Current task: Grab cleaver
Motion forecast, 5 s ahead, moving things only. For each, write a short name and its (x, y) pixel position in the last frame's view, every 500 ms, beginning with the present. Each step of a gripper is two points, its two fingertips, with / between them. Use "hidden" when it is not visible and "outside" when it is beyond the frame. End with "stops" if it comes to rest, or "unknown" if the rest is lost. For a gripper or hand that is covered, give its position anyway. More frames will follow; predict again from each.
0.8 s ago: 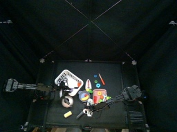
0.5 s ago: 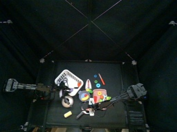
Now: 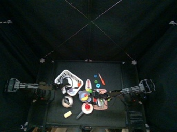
left gripper: (69, 90)/(68, 85) (68, 89)/(67, 84) (68, 89)/(67, 82) (68, 88)/(68, 82) (68, 88)/(68, 82) (68, 88)/(68, 82) (67, 88)/(67, 81) (68, 88)/(68, 81) (68, 88)/(69, 82) (69, 88)/(69, 83) (69, 87)/(69, 84)
right gripper: (90, 96)/(90, 103) (95, 88)/(95, 95) (98, 85)/(98, 93) stops

